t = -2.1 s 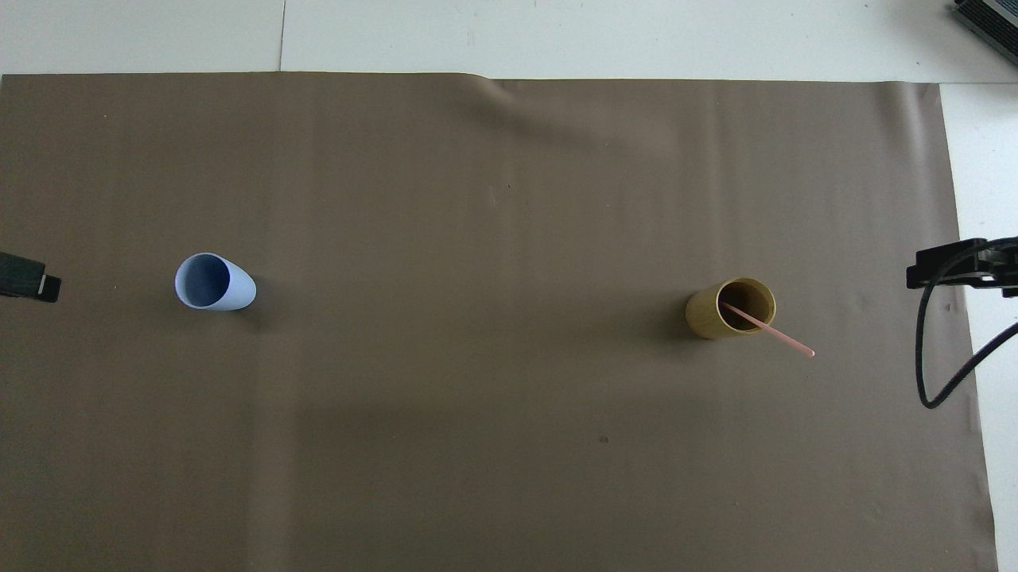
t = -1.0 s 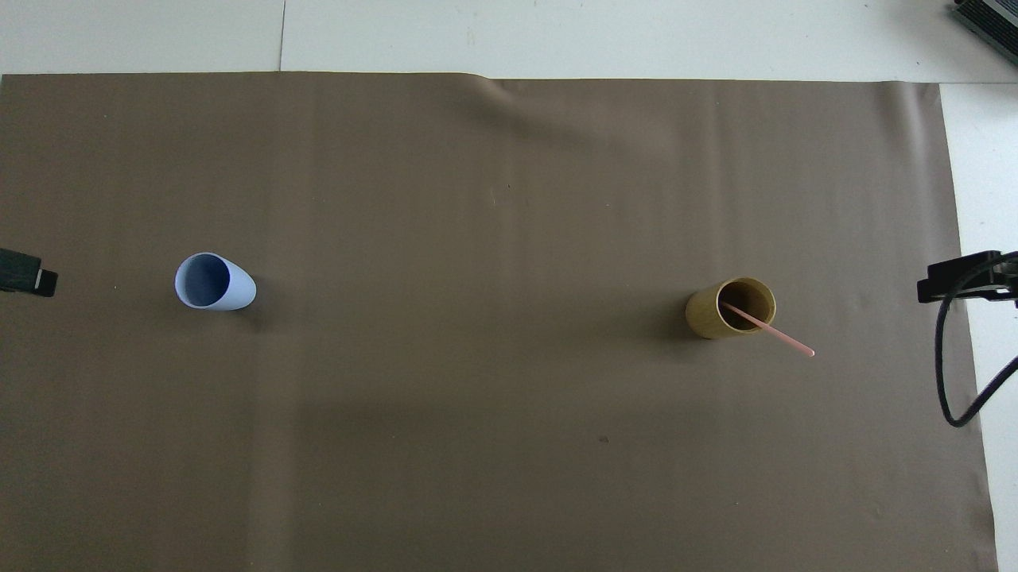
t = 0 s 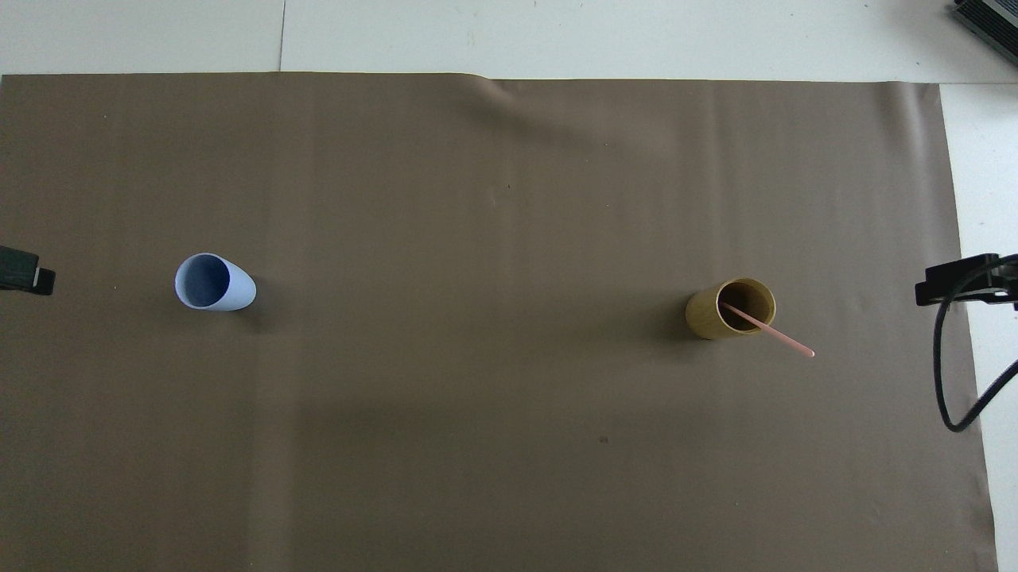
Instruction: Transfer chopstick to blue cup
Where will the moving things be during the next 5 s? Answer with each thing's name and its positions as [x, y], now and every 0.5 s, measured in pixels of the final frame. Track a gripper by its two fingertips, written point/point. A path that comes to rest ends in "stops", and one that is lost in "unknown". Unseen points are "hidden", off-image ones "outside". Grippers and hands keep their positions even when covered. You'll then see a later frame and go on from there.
blue cup: [215, 281] [215, 281] [215, 281] [215, 281] [215, 281] [215, 281] [216, 278] [238, 275] [331, 280] [451, 313] [490, 319]
pink chopstick: [767, 327] [767, 327] [767, 327] [767, 327] [767, 327] [767, 327] [768, 326] [790, 327] [810, 325] [749, 330] [709, 329]
robot's left gripper: [40, 281]/outside [38, 264]/outside [55, 265]/outside [102, 261]/[20, 258] [159, 264]/[93, 262] [200, 278]/[160, 278] [196, 278]/[187, 278] [205, 272]/[202, 272] [312, 278]/[310, 278] [436, 316]/[433, 316] [481, 320]/[478, 320]
robot's right gripper: [1016, 298]/[925, 294] [986, 292]/[896, 292] [992, 296]/[901, 295] [919, 307]/[841, 316] [837, 335]/[773, 350] [803, 331]/[764, 341] [787, 338]/[782, 339] [813, 341]/[807, 343] [857, 341]/[850, 342] [754, 352]/[747, 351] [713, 347]/[706, 347]

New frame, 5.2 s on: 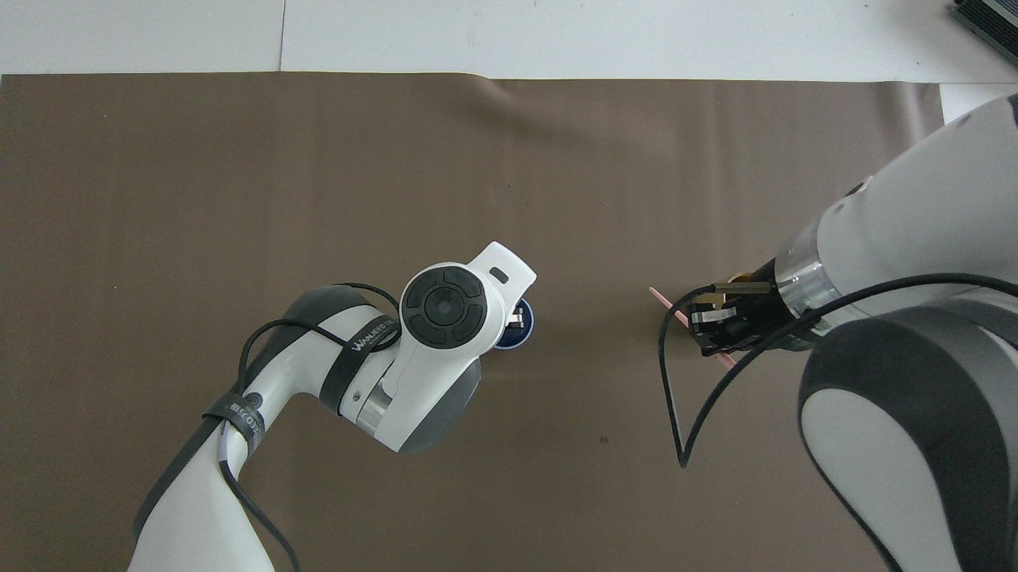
pink chopstick: [694, 329] [695, 327] [678, 334] [567, 334] [516, 352] [503, 352] [506, 344] [502, 348] stops
robot's left gripper: [480, 321]/[477, 322] [498, 315]/[463, 318] [455, 293]/[390, 293] [294, 257]/[219, 248] [149, 245]/[58, 233] [131, 245]/[38, 234] [112, 247]/[20, 233] [112, 249]/[20, 235] [112, 257]/[21, 243] stops
robot's right gripper: [713, 346]/[707, 346] [714, 346]/[708, 345] [696, 350]/[689, 349] [576, 356]/[569, 355] [516, 380]/[510, 378] [507, 372]/[501, 370] [507, 358]/[501, 356] [527, 358]/[486, 344] [573, 338]/[500, 315] [749, 275]/[665, 263] [913, 293]/[825, 283]

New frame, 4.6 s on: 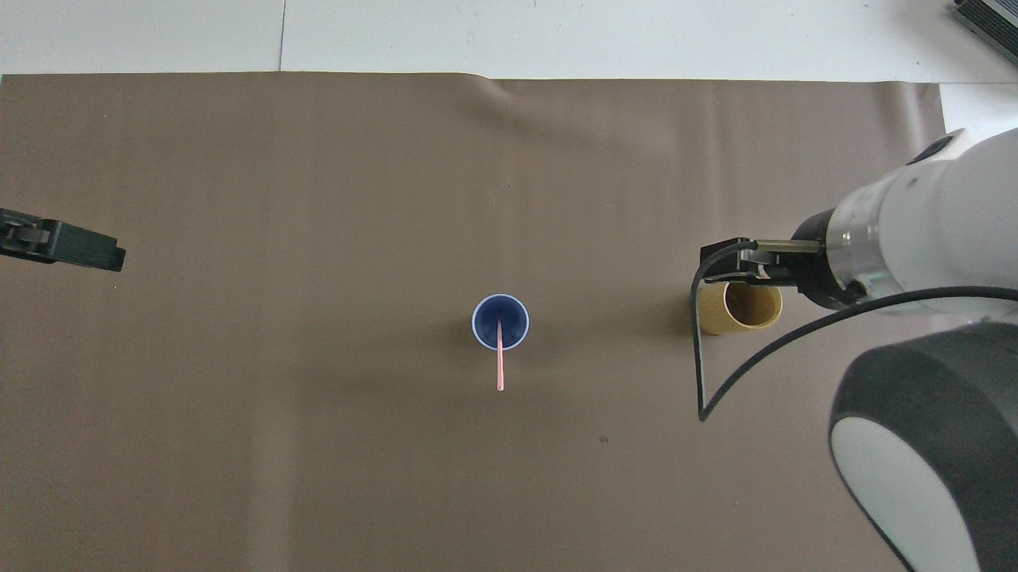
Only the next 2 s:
robot's right gripper: [795, 280]/[709, 272] [957, 292]/[870, 280] outside/[979, 282] outside/[935, 287] outside/[930, 290]

